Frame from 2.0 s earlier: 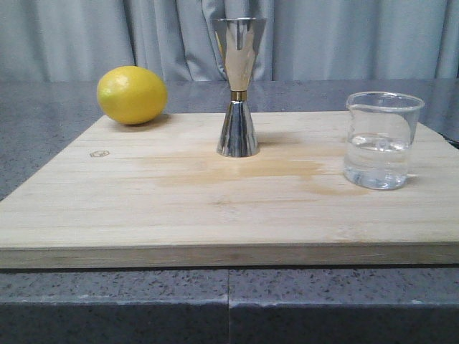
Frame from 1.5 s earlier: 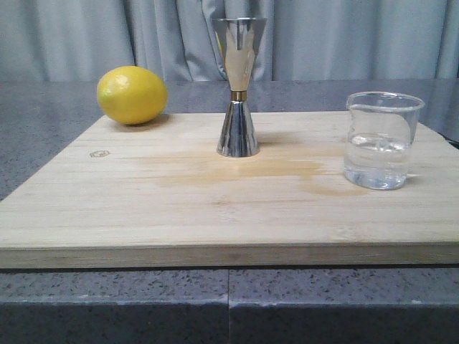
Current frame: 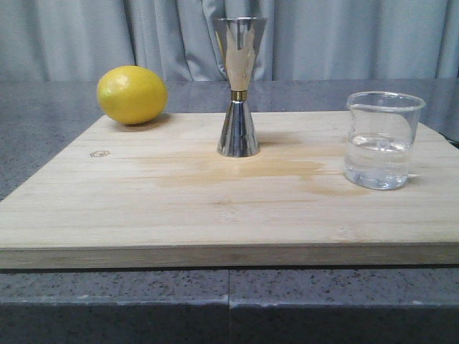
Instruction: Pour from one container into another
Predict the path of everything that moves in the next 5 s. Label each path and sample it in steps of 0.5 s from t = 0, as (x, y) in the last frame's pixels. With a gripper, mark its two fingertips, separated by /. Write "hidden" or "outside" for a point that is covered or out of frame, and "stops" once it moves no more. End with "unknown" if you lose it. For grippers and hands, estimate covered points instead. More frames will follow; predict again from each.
robot's left gripper: outside outside outside outside outside outside outside (104, 33)/(116, 29) (185, 76)/(203, 80) (252, 102)/(274, 109) (262, 102)/(284, 108)

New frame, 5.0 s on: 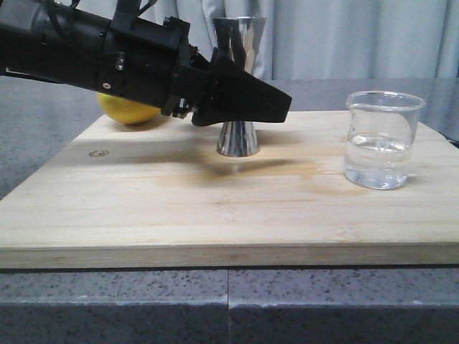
steel double-cone jigger: (239, 86) (239, 86) (240, 83) (240, 77) (241, 70) stops
robot's left gripper: (262, 102)/(284, 108) (254, 95)/(271, 100) (246, 92)/(251, 93) (248, 91)/(252, 93) (249, 81)/(253, 82) (251, 76)/(255, 77) stops
robot's right gripper: outside outside outside outside outside outside (414, 113)/(456, 114) (394, 125)/(437, 121) (393, 131)/(435, 130) (426, 124)/outside (410, 138)/outside

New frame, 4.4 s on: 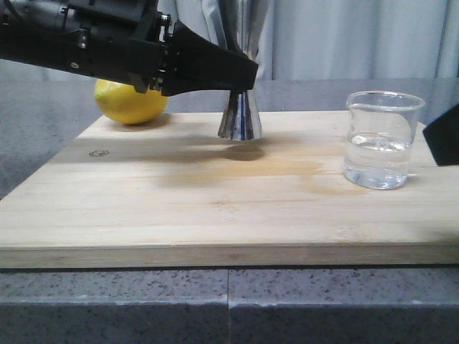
small clear glass beaker: (382, 140) (382, 140) (382, 140) (382, 140) (382, 140) (382, 140) (374, 132) (370, 64) hidden hidden hidden
robot's right gripper: (435, 138)/outside (408, 136)/outside (393, 144)/(455, 130) (352, 153)/(411, 136) (331, 146)/(388, 129) (338, 149)/(377, 137) (339, 150)/(374, 138) (337, 77)/(373, 69) outside outside outside

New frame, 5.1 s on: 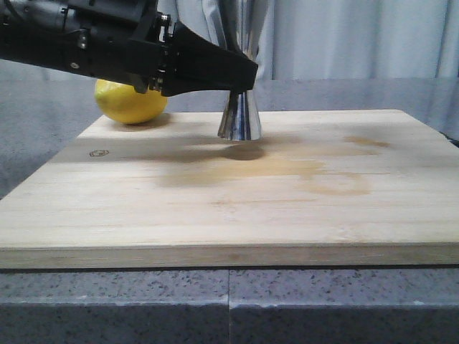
robot's right gripper: outside outside outside outside outside outside (296, 13)/outside (288, 8)/outside (293, 7)/outside (294, 8)/outside (290, 1)/outside

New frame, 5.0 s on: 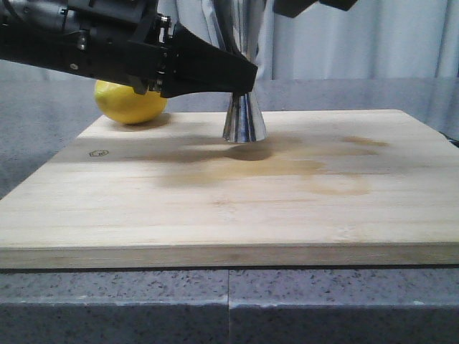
robot's right gripper: (290, 1)/outside outside outside outside outside outside outside outside outside outside outside

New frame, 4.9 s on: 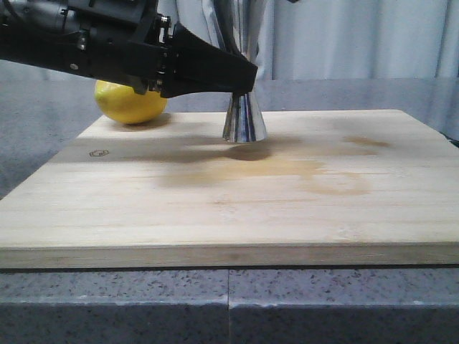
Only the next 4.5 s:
steel double-cone jigger: (241, 70) (241, 70) (241, 70) (241, 70) (241, 70) (240, 71) (238, 75) (235, 78) (236, 80) (238, 82)
small clear glass beaker: hidden hidden (439, 49) (421, 68) (398, 92) (385, 106) stops
robot's left gripper: (251, 78)/(254, 80) (251, 78)/(254, 80) (251, 78)/(254, 80) (251, 78)/(254, 80) (251, 78)/(254, 80) (251, 78)/(254, 80) (251, 78)/(254, 80) (249, 80)/(253, 83) (243, 80)/(248, 84) (247, 90)/(251, 94)
robot's right gripper: outside outside (411, 53)/(449, 49) (381, 77)/(419, 72) (363, 105)/(400, 101) (359, 116)/(396, 111) (353, 92)/(410, 86) outside outside outside

